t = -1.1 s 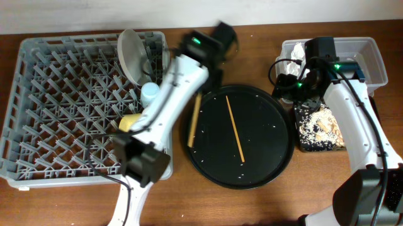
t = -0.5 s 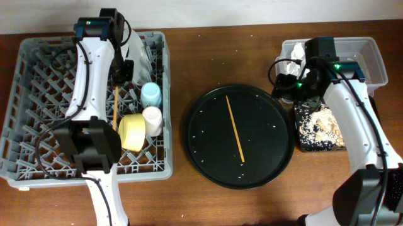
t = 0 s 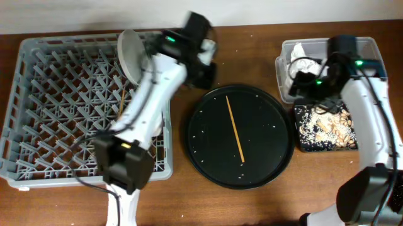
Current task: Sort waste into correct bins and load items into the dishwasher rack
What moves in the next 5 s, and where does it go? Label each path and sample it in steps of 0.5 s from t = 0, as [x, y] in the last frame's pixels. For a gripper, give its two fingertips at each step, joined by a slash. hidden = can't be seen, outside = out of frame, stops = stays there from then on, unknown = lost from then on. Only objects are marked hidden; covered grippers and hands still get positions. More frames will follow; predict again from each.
wooden chopstick: [235, 129] [235, 129] [198, 103] [120, 115] [118, 122] [118, 122] [118, 122] [118, 122] hidden hidden [118, 122]
robot's left gripper: [196, 81]/[206, 83] [232, 124]/[240, 127] [221, 106]/[221, 106] [127, 107]/[127, 107] [117, 100]/[137, 100] [148, 72]/[180, 77] [147, 71]/[179, 76] [147, 71]/[179, 76] [145, 59]/[178, 65] [110, 132]/[145, 135] [106, 142]/[141, 145]
robot's right gripper: [290, 92]/[317, 104] [306, 89]/[334, 105] [306, 90]/[334, 106] [306, 89]/[334, 104] [302, 89]/[329, 104] [299, 127]/[335, 131] [300, 116]/[336, 115] [277, 139]/[307, 134] stops

